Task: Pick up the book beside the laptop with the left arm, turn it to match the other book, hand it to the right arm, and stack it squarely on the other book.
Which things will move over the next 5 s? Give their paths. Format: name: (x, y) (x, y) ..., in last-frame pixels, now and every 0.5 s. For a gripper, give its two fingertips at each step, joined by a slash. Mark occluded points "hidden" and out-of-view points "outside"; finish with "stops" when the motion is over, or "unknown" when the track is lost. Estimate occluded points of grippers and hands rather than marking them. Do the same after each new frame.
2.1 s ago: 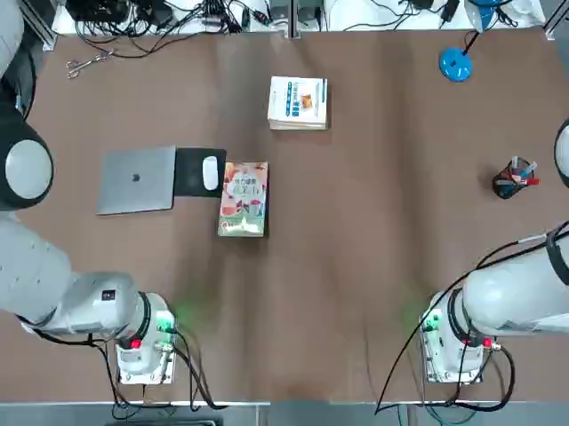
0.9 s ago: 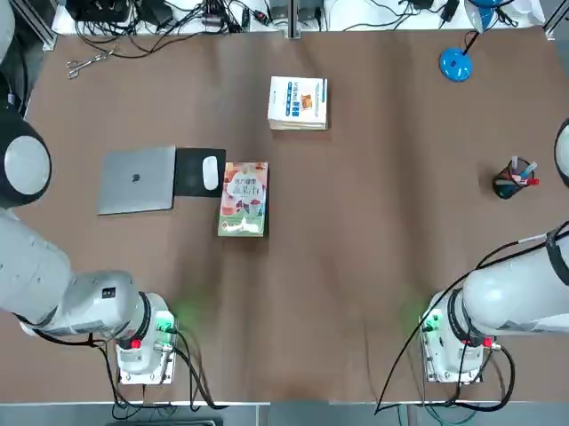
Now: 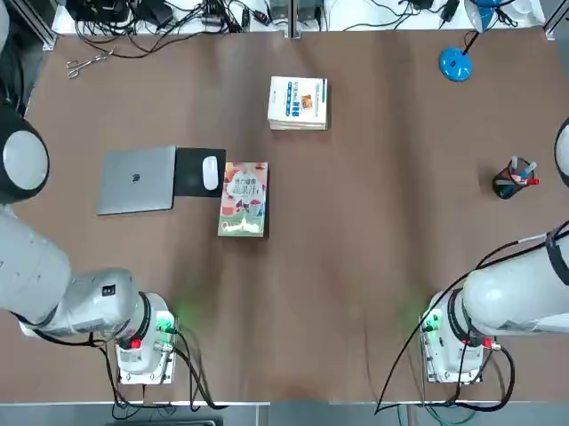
colorful pink and green book: (244, 199) (244, 199) (244, 199) (244, 199) (244, 199) (244, 199) (244, 199) (244, 199) (247, 193) (252, 178) (252, 156)
left gripper: outside (124, 74)/(147, 56) (146, 139)/(164, 124) (169, 183)/(184, 167) (190, 208)/(202, 193) (208, 220)/(220, 207) (218, 221)/(228, 210) (224, 219)/(233, 211) (230, 214)/(233, 212) (233, 193)/(235, 191) (231, 166)/(234, 163)

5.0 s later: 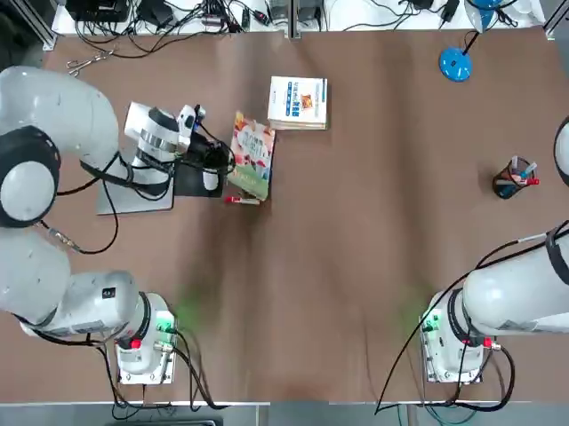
colorful pink and green book: (252, 156) (248, 130) (244, 107) (239, 88) (234, 80) (240, 74) (259, 78) (278, 81) (288, 86) (291, 92) (293, 95)
left gripper: (231, 166)/(234, 163) (232, 125)/(234, 123) (228, 98)/(230, 95) (221, 76)/(224, 73) (212, 63)/(215, 61) (218, 55)/(220, 52) (238, 60)/(241, 58) (259, 65)/(262, 63) (269, 71)/(271, 68) (270, 77)/(273, 75) (274, 80)/(277, 77)

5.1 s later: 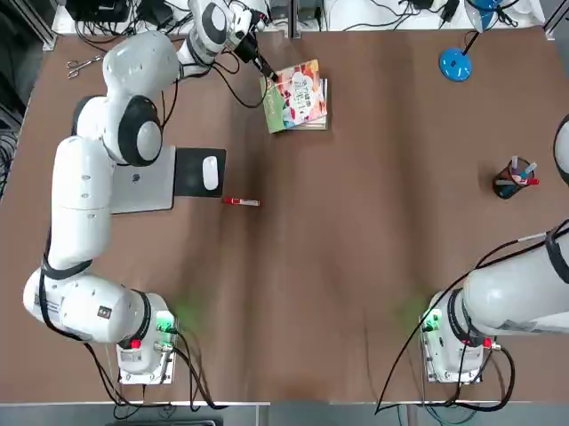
colorful pink and green book: (293, 96) (297, 100) (298, 104) (297, 108) (297, 108) (297, 108) (297, 108) (297, 108) (297, 108) (297, 107) (298, 104)
left gripper: (275, 81)/(277, 78) (278, 85)/(281, 83) (278, 87)/(281, 84) (271, 83)/(281, 82) (235, 62)/(249, 60) (198, 41)/(218, 39) outside outside outside outside outside
right gripper: outside outside outside outside outside (324, 47)/(317, 16) (312, 71)/(304, 44) (300, 94)/(291, 72) (291, 112)/(282, 90) stops

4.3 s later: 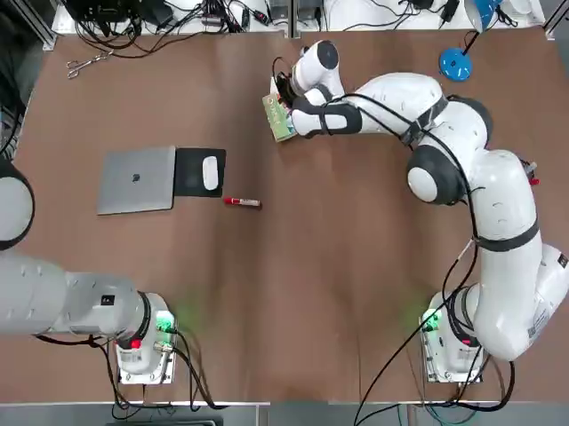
colorful pink and green book: (297, 108) (298, 105) (298, 102) (299, 99) stops
right gripper: (289, 117)/(279, 91) (290, 114)/(281, 91) (290, 111)/(283, 90) (291, 108)/(285, 89) (291, 106)/(285, 87) (290, 105)/(284, 86) (284, 99)/(276, 80) (324, 59)/(317, 38) outside outside outside

